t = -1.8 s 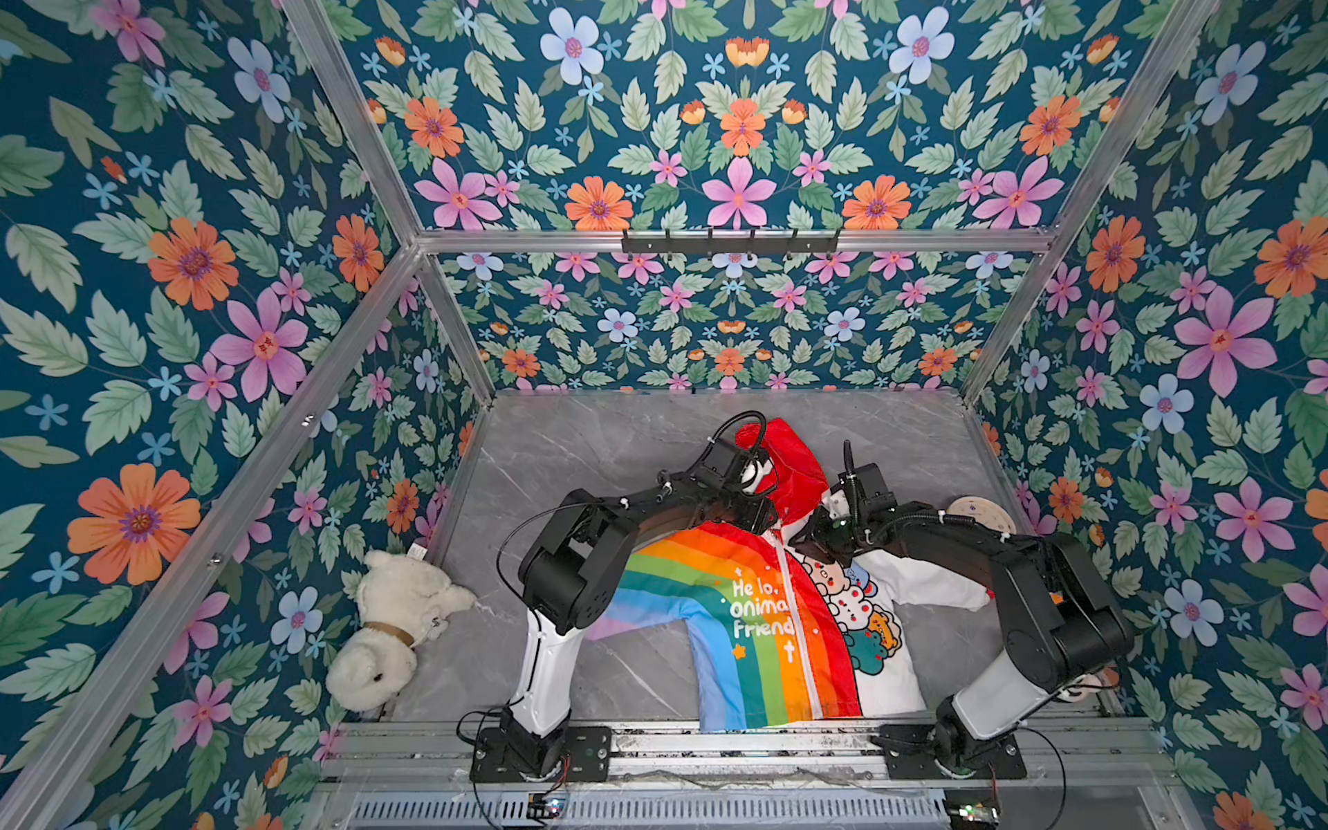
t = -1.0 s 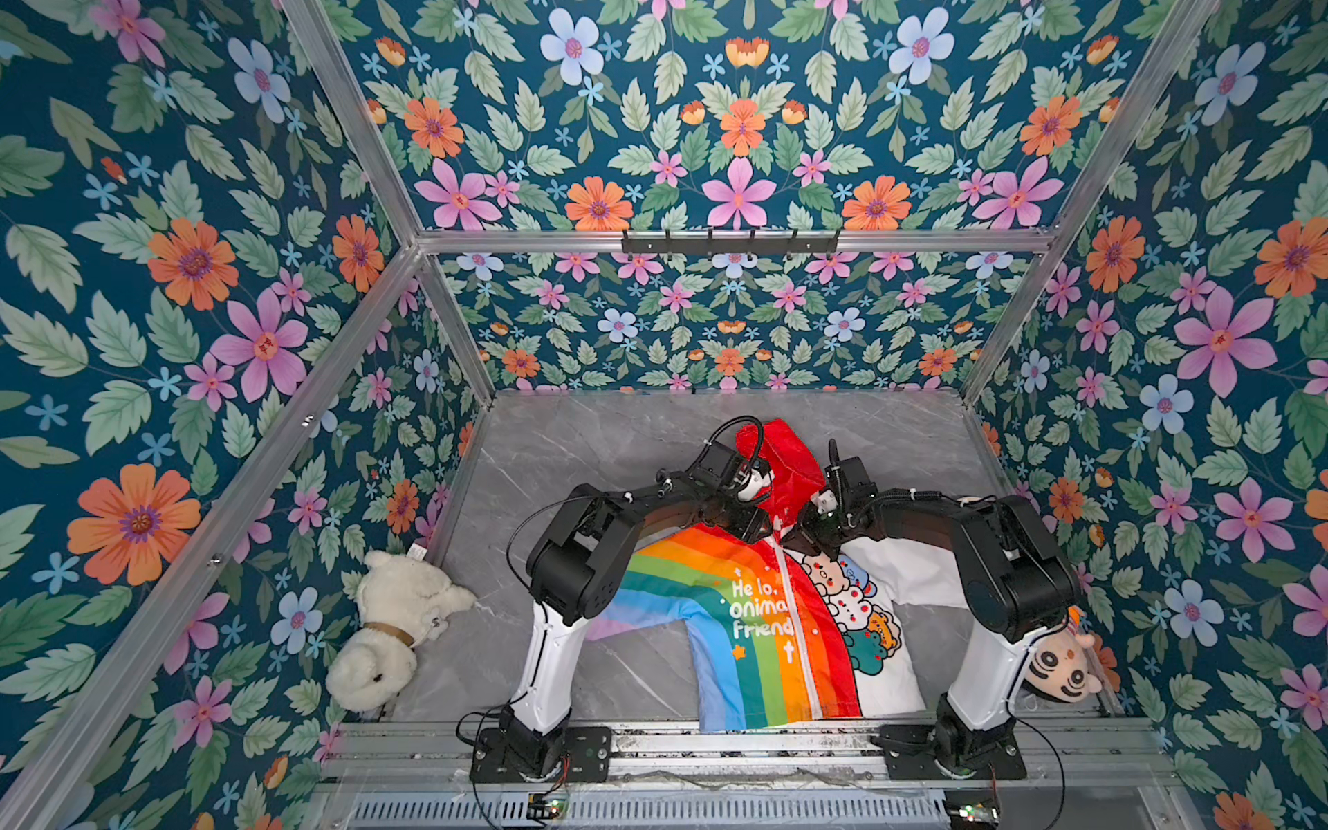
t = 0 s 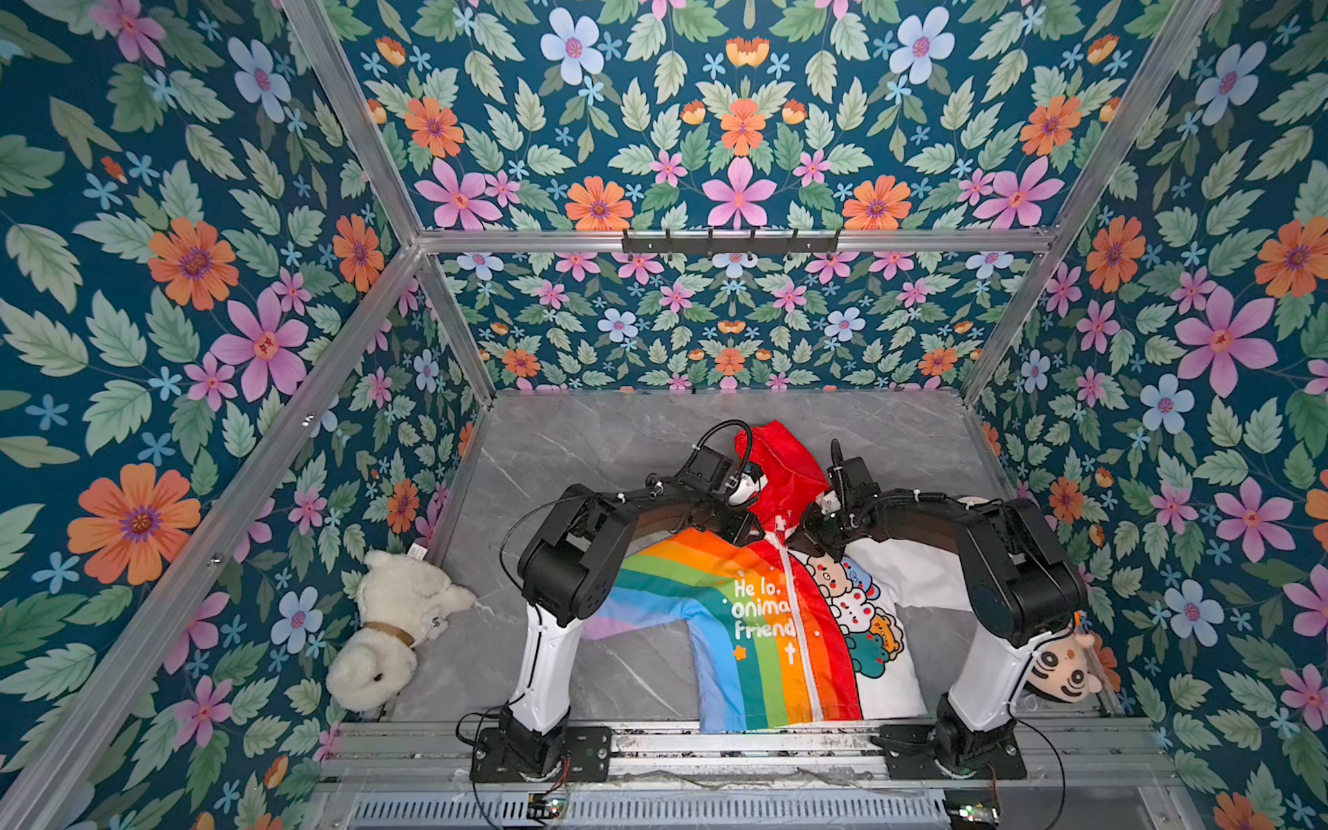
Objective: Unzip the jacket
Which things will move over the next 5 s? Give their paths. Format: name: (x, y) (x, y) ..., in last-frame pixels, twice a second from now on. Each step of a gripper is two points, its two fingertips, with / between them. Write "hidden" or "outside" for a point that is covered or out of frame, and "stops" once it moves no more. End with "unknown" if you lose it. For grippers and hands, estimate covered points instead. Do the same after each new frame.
robot's right gripper: (788, 543)/(790, 546) (784, 542)/(787, 545) (794, 530)/(803, 537) (785, 540)/(793, 543) (778, 535)/(791, 541) (797, 537)/(806, 541) (796, 519)/(807, 526) (783, 518)/(792, 524) (783, 518)/(789, 521) stops

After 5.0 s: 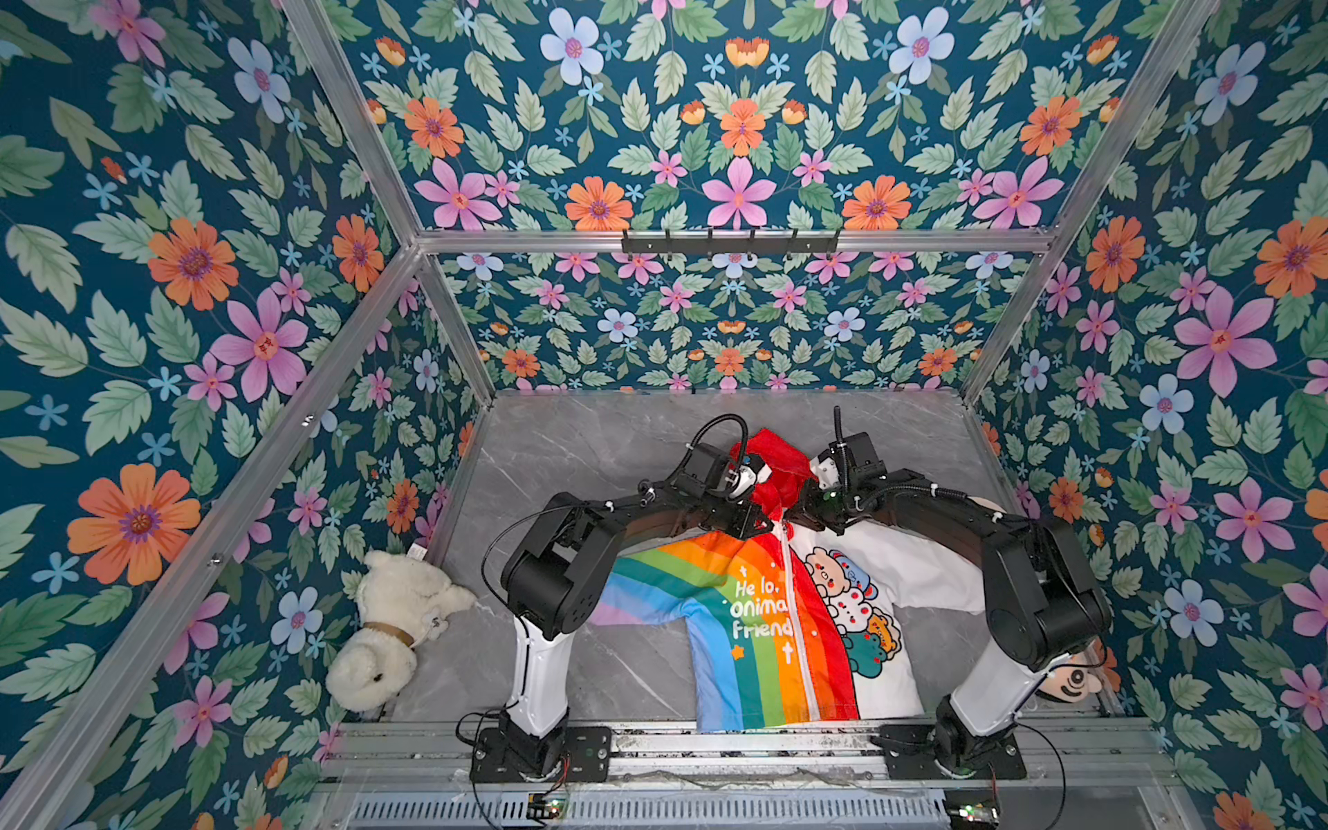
rainbow jacket with red hood: (776, 593) (776, 592) (774, 588) (770, 581) (766, 575) (763, 571) (759, 565) stops
robot's left gripper: (772, 526)/(773, 527) (772, 526)/(773, 527) (772, 520)/(772, 521) (764, 516)/(765, 517) (758, 512)/(759, 513) (752, 508)/(753, 509) (751, 499)/(752, 499) stops
robot's right gripper: (785, 515)/(786, 515) (784, 518)/(785, 518) (784, 519)/(785, 519) (779, 533)/(779, 533) (775, 541)/(775, 541) (773, 550)/(774, 550) (769, 555)/(769, 555) (767, 560)/(768, 560) (767, 566)/(768, 566) (769, 575)/(770, 575) (774, 588)/(774, 588)

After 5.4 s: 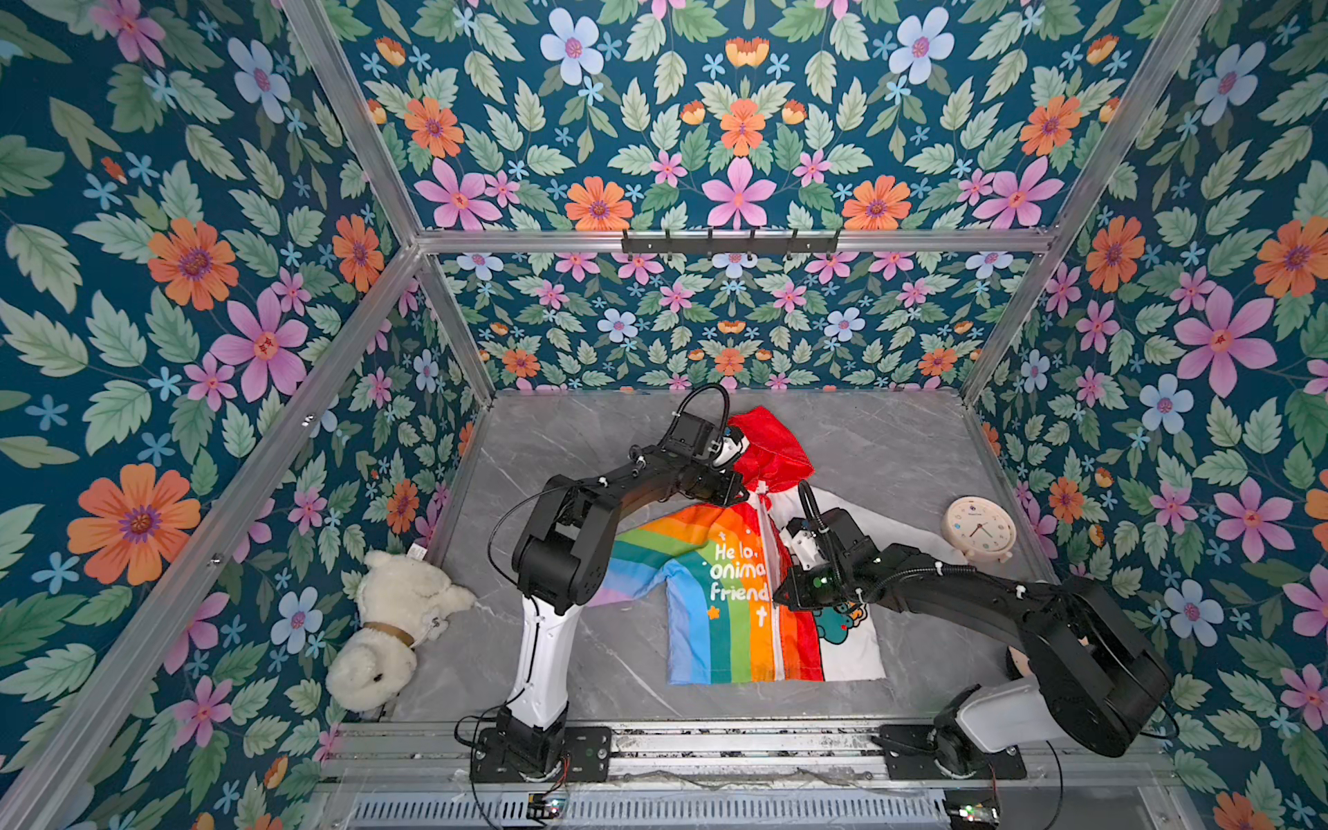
robot's left gripper: (747, 495)/(748, 495) (747, 490)/(748, 490) (746, 489)/(747, 489) (742, 490)/(744, 491) (742, 491)/(743, 492) (744, 488)/(745, 488) (736, 483)/(755, 489) (712, 455)/(751, 463) (671, 552)/(720, 557) (660, 609)/(708, 607) (657, 617)/(701, 613)
robot's right gripper: (774, 599)/(775, 599) (774, 607)/(774, 607) (777, 619)/(778, 619) (777, 636)/(777, 636) (780, 650)/(780, 650) (780, 659)/(781, 659) (778, 657)/(783, 656) (791, 612)/(818, 610) (846, 558)/(869, 571) (822, 510)/(846, 519) (805, 508)/(821, 513)

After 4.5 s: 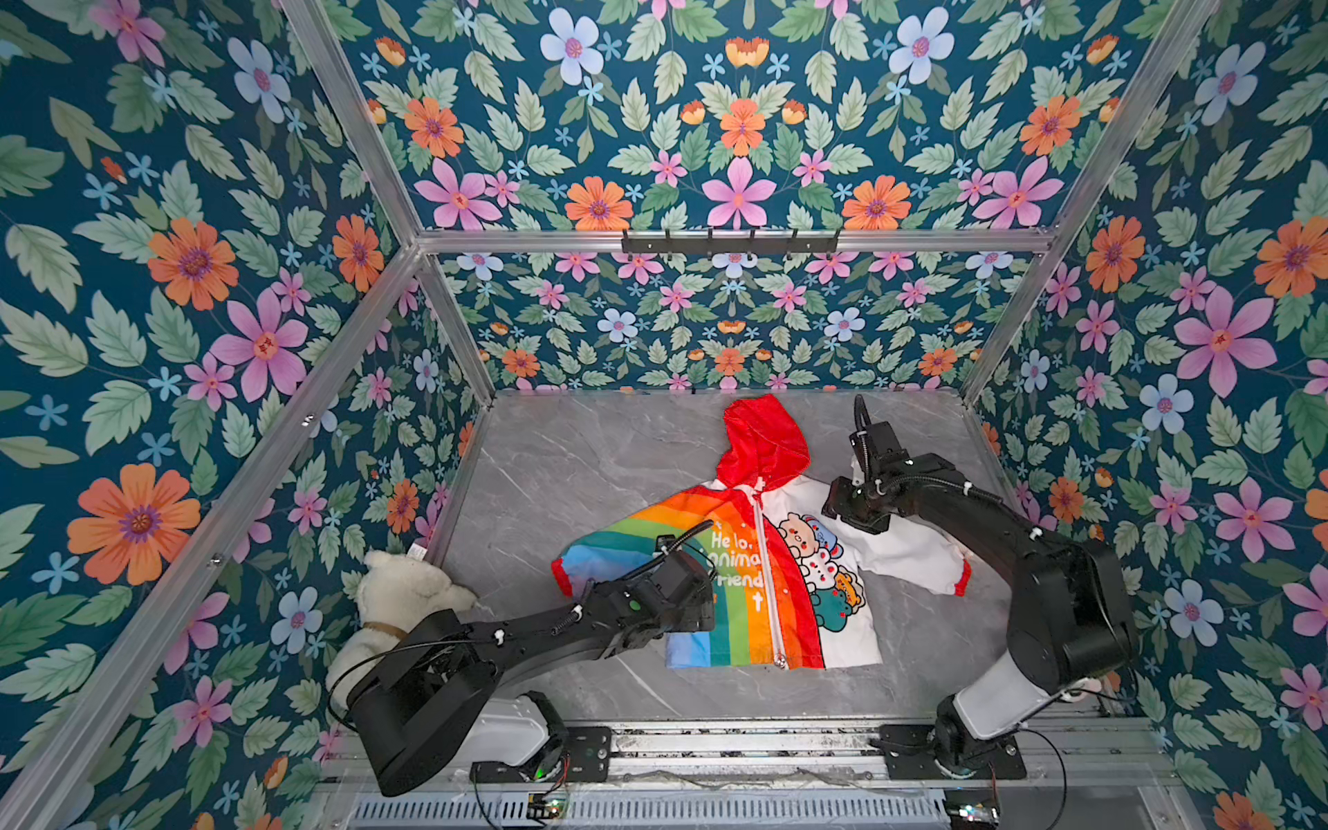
robot's left gripper: (661, 607)/(709, 606) (656, 617)/(701, 613) (675, 620)/(692, 618) (671, 625)/(675, 624) (664, 627)/(671, 626) (645, 607)/(694, 599) (570, 561)/(615, 538) (542, 568)/(572, 549) (554, 575)/(569, 566) (550, 553)/(550, 553) (527, 555)/(527, 555)
robot's right gripper: (823, 511)/(848, 521) (806, 509)/(822, 514) (805, 509)/(813, 512) (808, 507)/(815, 510) (819, 508)/(826, 511) (809, 490)/(830, 500) (853, 504)/(877, 518) (874, 520)/(899, 536) (880, 529)/(906, 544) (909, 543)/(938, 564) (921, 552)/(951, 570)

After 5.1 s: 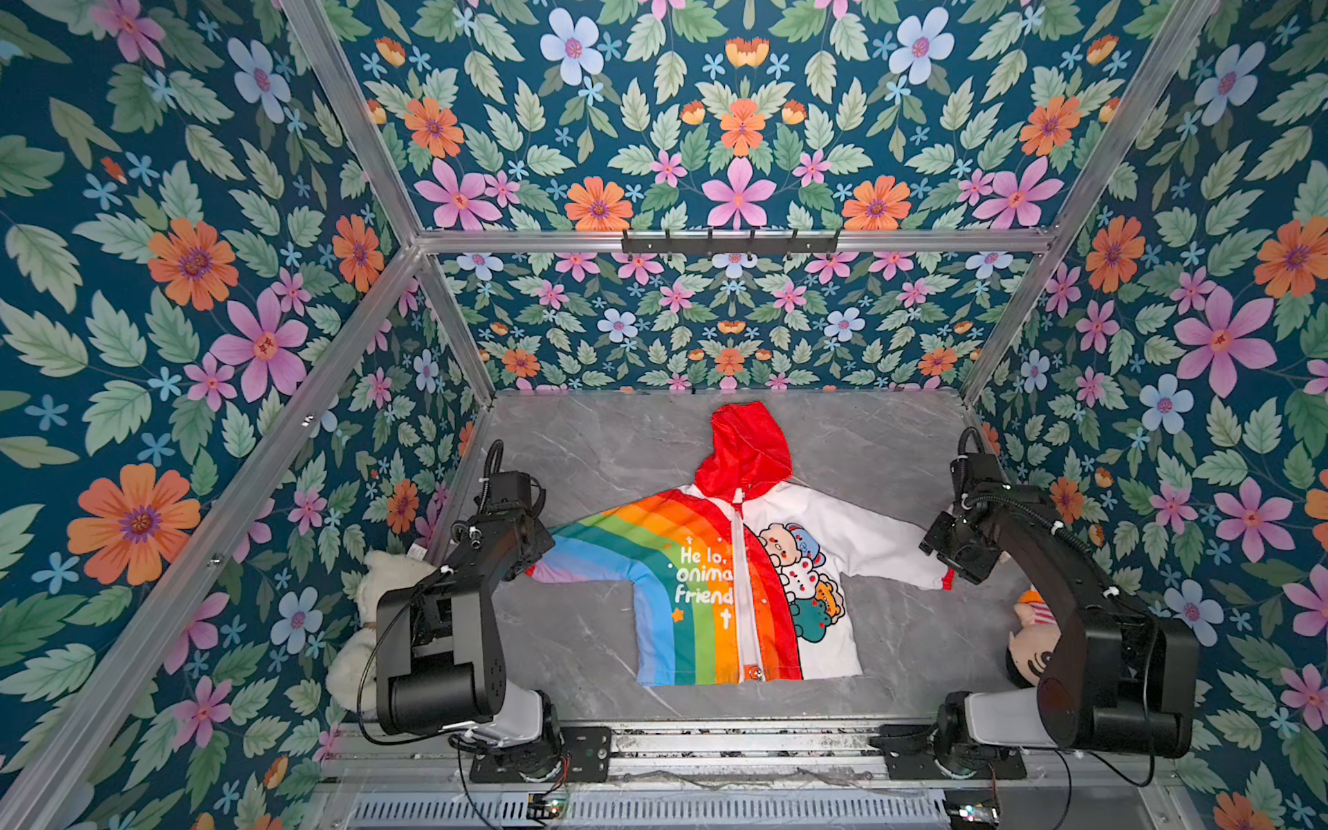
robot's left gripper: (524, 555)/(525, 555) (519, 555)/(520, 555) (519, 554)/(519, 553) (519, 555)/(519, 554) (517, 555)/(517, 555) (493, 565)/(530, 537) (477, 538)/(524, 505) (677, 478)/(687, 477) (696, 487)/(696, 487) (695, 482)/(695, 482) (664, 440)/(710, 436)
robot's right gripper: (929, 553)/(957, 571) (936, 562)/(958, 577) (932, 563)/(952, 577) (926, 570)/(938, 579) (947, 568)/(949, 570) (941, 540)/(969, 562) (878, 516)/(900, 528) (800, 518)/(805, 520) (792, 517)/(792, 518) (792, 503)/(793, 503) (795, 459)/(835, 472)

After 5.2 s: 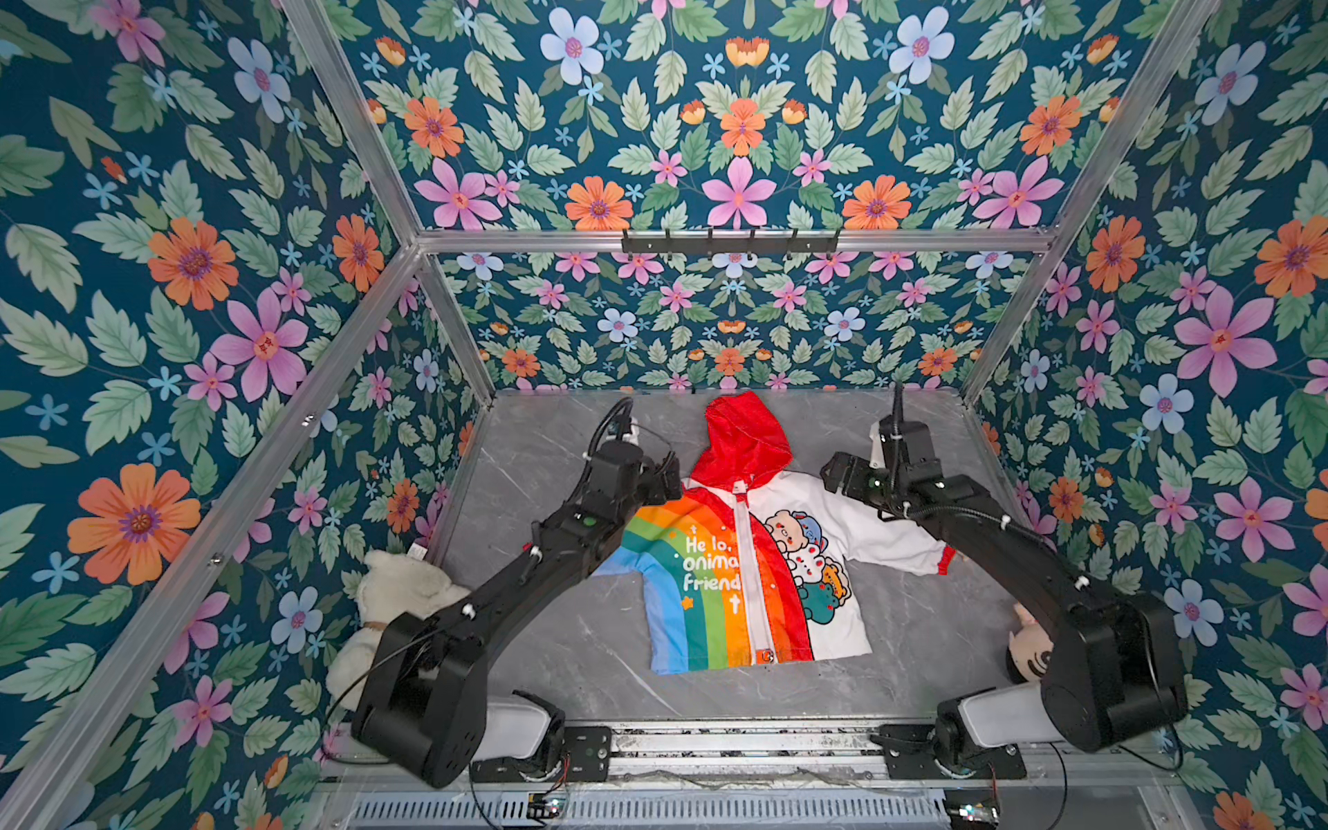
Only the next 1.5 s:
robot's left gripper: (627, 468)/(676, 463) (536, 523)/(589, 514) (523, 520)/(575, 513) (520, 508)/(571, 500)
robot's right gripper: (824, 471)/(868, 488) (912, 502)/(964, 523) (900, 505)/(951, 517) (887, 513)/(935, 521)

